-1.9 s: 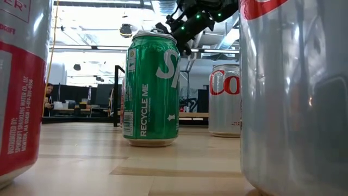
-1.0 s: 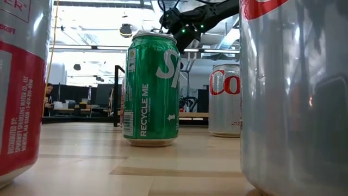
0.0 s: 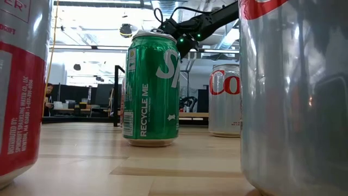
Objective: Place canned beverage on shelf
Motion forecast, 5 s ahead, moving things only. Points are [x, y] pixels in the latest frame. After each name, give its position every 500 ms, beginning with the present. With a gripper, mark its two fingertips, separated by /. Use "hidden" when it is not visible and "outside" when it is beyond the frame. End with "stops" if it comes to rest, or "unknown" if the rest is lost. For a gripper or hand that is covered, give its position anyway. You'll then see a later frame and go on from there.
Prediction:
silver Diet Coke can: [295, 97] [295, 97] [295, 97] [295, 97] [295, 97] [289, 97] [290, 97] [286, 97] [284, 97] stops
robot's right gripper: [144, 82]/[152, 84] [146, 71]/[151, 74] [147, 64]/[148, 64] [159, 69]/[159, 71] [163, 67]/[161, 69] [159, 71]/[158, 72] [171, 70]/[169, 72] [173, 79]/[170, 80] [167, 78]/[163, 79] [167, 82]/[165, 83] [167, 83]/[164, 83]

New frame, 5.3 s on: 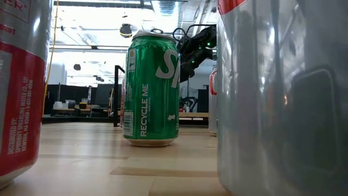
silver Diet Coke can: [283, 97] [281, 97] [279, 97] [286, 97] [295, 97] [298, 97] stops
robot's left gripper: outside outside outside outside outside outside outside outside outside [145, 9]/outside [169, 50]/[175, 43]
robot's right gripper: [167, 84]/[164, 84] [167, 85]/[164, 84] [166, 85]/[162, 83] [164, 85]/[163, 83] [162, 80]/[163, 78] [174, 26]/[177, 31] outside [227, 15]/[225, 30] [206, 59]/[212, 63] [190, 55]/[191, 56] [209, 25]/[209, 25]

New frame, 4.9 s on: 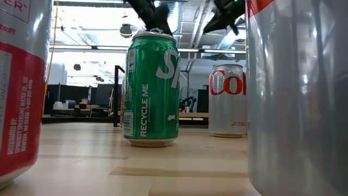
robot's left gripper: [166, 43]/[172, 36] [169, 65]/[172, 62] [169, 68]/[171, 65] [169, 69]/[170, 66] [170, 68]/[170, 65] [167, 75]/[167, 73] [166, 79]/[165, 77] [165, 82]/[164, 81] [162, 83]/[161, 82] [156, 80]/[156, 79] [149, 79]/[149, 78]
robot's right gripper: [204, 29]/[205, 29] [215, 20]/[219, 24] [214, 21]/[220, 28] [216, 24]/[222, 31] [216, 24]/[222, 31] [216, 24]/[221, 31] [216, 24]/[221, 31] [216, 24]/[221, 31] [216, 24]/[222, 32] [216, 25]/[222, 32] [219, 27]/[224, 34]

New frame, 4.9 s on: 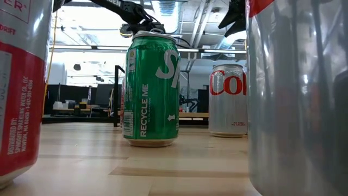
robot's left gripper: [152, 80]/[151, 79] [148, 79]/[147, 80] [146, 79]/[145, 80] [145, 79]/[145, 80] [144, 71]/[145, 72] [143, 31]/[144, 26] [118, 12]/outside outside outside outside outside
robot's right gripper: [219, 27]/[224, 34] [218, 27]/[224, 34] [218, 27]/[224, 34] [218, 26]/[223, 33] [217, 24]/[222, 32] [219, 26]/[223, 34] [217, 32]/[220, 40] [211, 17]/[214, 31] outside outside outside

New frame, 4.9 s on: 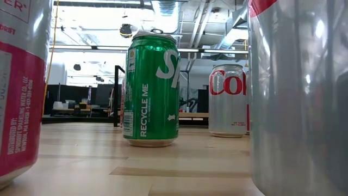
white and pink Spindrift can: [21, 87] [21, 87] [21, 87] [21, 87] [21, 87] [21, 87] [21, 87] [20, 86] [20, 84] [35, 82] [55, 69]
robot's left gripper: outside outside outside outside outside outside outside outside outside outside [78, 24]/outside

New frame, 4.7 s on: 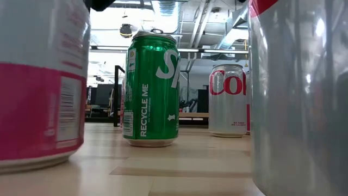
white and pink Spindrift can: [41, 82] [64, 60] [87, 49] [110, 53] [133, 57] hidden hidden hidden hidden hidden hidden
robot's left gripper: [74, 18]/outside [89, 21]/outside [102, 16]/outside [116, 19]/[112, 6] [132, 28]/[131, 22] [143, 50]/[144, 48] [143, 68]/[144, 66] [147, 66]/[148, 63] [146, 72]/[146, 68] [146, 70]/[146, 68] [143, 67]/[144, 66]
robot's right gripper: outside outside outside outside outside outside outside/[221, 0] outside/[222, 1] outside/[221, 6] stops

